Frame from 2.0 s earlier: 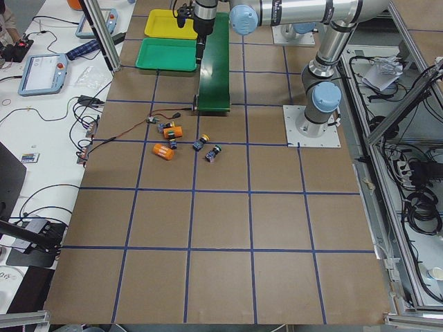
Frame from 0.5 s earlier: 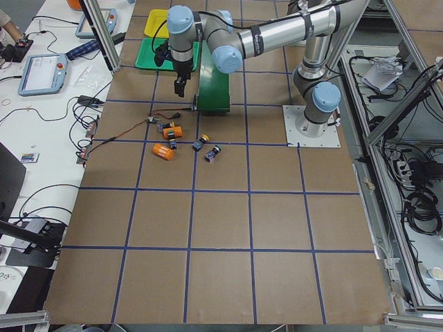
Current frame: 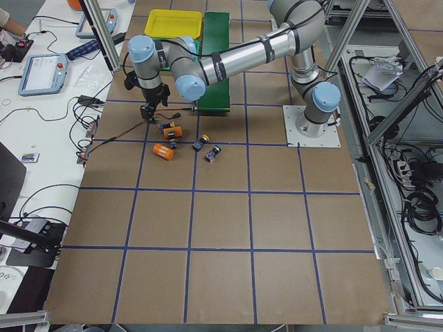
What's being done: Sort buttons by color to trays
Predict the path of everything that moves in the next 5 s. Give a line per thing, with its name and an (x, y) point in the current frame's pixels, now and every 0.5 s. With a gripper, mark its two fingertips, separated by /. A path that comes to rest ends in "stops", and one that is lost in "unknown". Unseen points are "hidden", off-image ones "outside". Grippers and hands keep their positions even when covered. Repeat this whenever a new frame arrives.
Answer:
orange cylinder with white print: (163, 151) (163, 151) (163, 151) (163, 151) (163, 152) (163, 153) (173, 140) (189, 117) (205, 95) (210, 91) (212, 89)
robot's left gripper: (149, 129)/(162, 114) (147, 149)/(160, 135) (154, 157)/(166, 142) (159, 161)/(170, 146) (159, 165)/(169, 150) (162, 162)/(168, 153) (170, 145)/(178, 138) (191, 113)/(200, 108) (201, 97)/(211, 96) (207, 94)/(217, 94) (207, 94)/(221, 92)

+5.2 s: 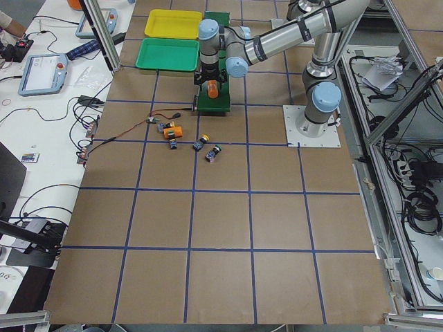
orange cylinder with white print: (213, 89) hidden hidden hidden (213, 79) (213, 77) (213, 75) (213, 73) hidden hidden hidden
green-capped push button: (172, 141) (172, 141) (172, 141) (172, 141) (173, 141) (173, 142) (174, 139) (177, 127) (190, 99) (202, 88) (212, 85)
robot's left gripper: (202, 90)/(220, 89) (182, 91)/(201, 87) (166, 114)/(185, 108) (155, 134)/(175, 130) (160, 139)/(179, 135) (167, 140)/(185, 136) (173, 140)/(179, 138) (174, 128)/(180, 126) (187, 101)/(192, 96) (204, 90)/(205, 85) (216, 84)/(216, 79)

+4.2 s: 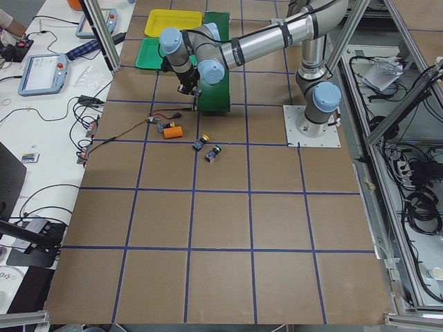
green-capped push button: (195, 90) (205, 87) (216, 84) (221, 84) (221, 86) hidden hidden hidden (220, 76) (221, 74) (221, 72)
robot's left gripper: (192, 95)/(196, 90) (210, 88)/(210, 82) (219, 85)/(219, 80) (221, 91)/(220, 86) (211, 89)/(210, 76) (187, 102)/(186, 88) (173, 123)/(171, 108) (191, 139)/(188, 123) (205, 150)/(198, 134) stops

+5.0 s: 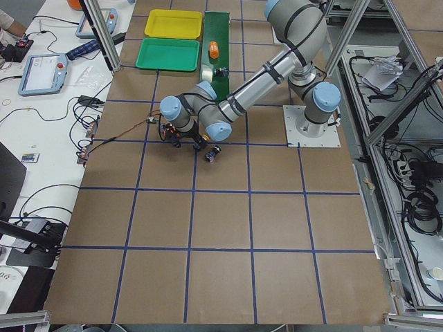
orange cylinder with white print: (214, 50) (214, 48) (214, 46) (214, 45) hidden hidden hidden hidden hidden (215, 33) (215, 31)
green-capped push button: (221, 72) (221, 70) (221, 68) (221, 66) hidden hidden hidden hidden hidden (220, 53) (218, 50)
yellow-capped push button: (201, 142) (200, 142) (200, 141) (201, 135) (205, 113) (210, 92) (214, 87) hidden hidden hidden (220, 82)
robot's left gripper: (205, 146)/(196, 135) (206, 148)/(197, 137) (203, 148)/(197, 140) (199, 143)/(194, 137) (203, 130)/(200, 122) (207, 99)/(207, 92) (217, 92)/(218, 85) (216, 94)/(216, 83) (204, 114)/(205, 100) (206, 152)/(203, 136) (214, 161)/(208, 146)
robot's right gripper: outside (220, 3)/outside (220, 7)/outside (220, 10)/(221, 2) (220, 13)/(221, 6) (219, 17)/(221, 9) (217, 23)/(219, 15) (213, 40)/(216, 32) (215, 51)/(219, 42) (217, 56)/(220, 47) (218, 56)/(219, 52)

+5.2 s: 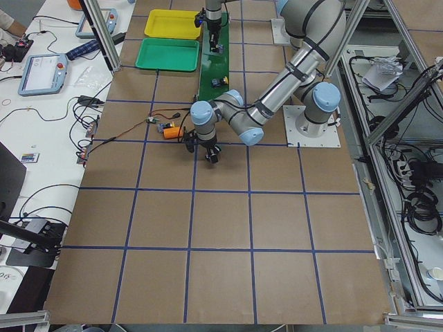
orange cylinder with white print: (215, 30) (215, 28) (215, 26) (215, 25) (215, 23) (215, 22) (215, 20) (215, 19) (215, 17) stops
green-capped push button: (217, 49) (204, 45) (190, 41) (181, 42) (174, 46) (168, 49) stops
yellow-capped push button: (220, 82) hidden hidden hidden hidden hidden hidden hidden hidden hidden (220, 59)
green-capped push button: (213, 154) (209, 138) (206, 122) (206, 109) (210, 99) (213, 89) hidden hidden hidden hidden (214, 76)
robot's left gripper: (215, 162)/(209, 146) (211, 156)/(209, 150) (204, 132)/(203, 126) (203, 101)/(204, 96) (209, 92)/(210, 87) (212, 94)/(213, 83) (193, 102)/(192, 87) (178, 126)/(175, 110) (178, 138)/(173, 122) (176, 142)/(172, 126) (176, 143)/(172, 128)
robot's right gripper: (214, 53)/(216, 49) (196, 38)/(197, 35) (184, 40)/(185, 37) (177, 46)/(179, 43) (178, 44)/(182, 36) (195, 34)/(199, 26) (206, 28)/(210, 19) (211, 26)/(214, 17) (212, 27)/(215, 17) (213, 27)/(216, 18) (214, 30)/(217, 20)

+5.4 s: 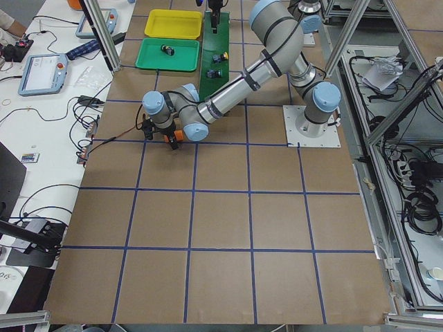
yellow-capped push button: (220, 57) (220, 55) (221, 53) (221, 52) hidden hidden (197, 20) (183, 14) (180, 20) stops
plain orange cylinder: (174, 136) (174, 136) (175, 136) (179, 129) (192, 109) (205, 100) (214, 97) (213, 94) (214, 90) hidden hidden
robot's left gripper: (177, 148)/(172, 132) (180, 149)/(175, 134) (179, 147)/(177, 139) (185, 136)/(184, 127) (200, 112)/(200, 103) (211, 105)/(212, 97) (218, 102)/(219, 94) (216, 99)/(216, 91) (215, 99)/(215, 84) (188, 96)/(187, 80) (168, 106)/(162, 92)
robot's right gripper: (215, 35)/(217, 26) (214, 41)/(216, 33) (215, 45)/(217, 37) (217, 53)/(218, 43) (218, 52)/(218, 44) (211, 43)/(212, 39) (193, 19)/(193, 14) (179, 14)/(179, 9) (177, 17)/(177, 10) (188, 8)/outside (204, 10)/(205, 2)

